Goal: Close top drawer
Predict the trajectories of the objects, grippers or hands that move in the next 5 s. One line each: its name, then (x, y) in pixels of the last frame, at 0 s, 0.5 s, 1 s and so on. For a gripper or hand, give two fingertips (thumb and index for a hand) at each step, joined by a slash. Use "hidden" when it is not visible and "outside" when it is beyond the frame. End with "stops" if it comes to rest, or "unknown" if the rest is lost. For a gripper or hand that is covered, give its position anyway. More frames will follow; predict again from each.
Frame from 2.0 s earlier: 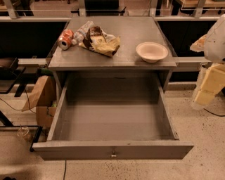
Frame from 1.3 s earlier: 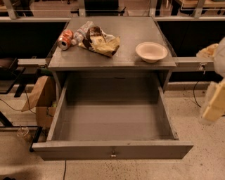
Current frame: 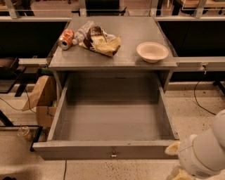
grey top drawer: (113, 115) (113, 115) (113, 114) (113, 112) (113, 110) (113, 104) (113, 99) (113, 99) (113, 99) (113, 97) (113, 96)
black VR controller: hidden hidden hidden hidden hidden hidden hidden hidden hidden (3, 179) (6, 172)
white gripper with yellow fingers: (166, 152)/(168, 179) (160, 155)/(158, 173) (154, 153)/(152, 169) (148, 146)/(148, 167) (141, 140)/(144, 164) (140, 127)/(143, 165) (135, 118)/(134, 155) (129, 119)/(127, 138) (127, 118)/(125, 128) (128, 116)/(127, 126) (130, 113)/(128, 127)

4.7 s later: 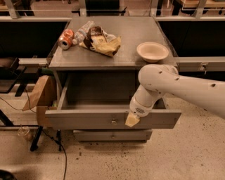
grey top drawer: (113, 97) (113, 95) (113, 93) (113, 91) (113, 89) (113, 88) (113, 87) (113, 86) (113, 85) (113, 84) (113, 83)
black VR controller: (3, 179) (7, 169) (12, 160) (17, 154) (22, 155) (31, 148) (35, 147) (34, 152) (30, 159) (25, 164) hidden
white gripper with yellow fingers: (129, 115)/(127, 126) (131, 112)/(128, 128) (133, 108)/(129, 131) (135, 105)/(130, 133) (135, 101)/(130, 132) (135, 100)/(130, 121) (134, 97)/(131, 109) (133, 94)/(132, 103) (134, 93)/(133, 102) (135, 90)/(132, 103) (137, 90)/(133, 107)
human hand: outside outside outside (22, 158)/(39, 152) (27, 159)/(40, 155) (36, 153)/(49, 149) (40, 152)/(54, 147) (40, 156)/(56, 151) (35, 163)/(52, 157) (30, 168)/(48, 162) outside

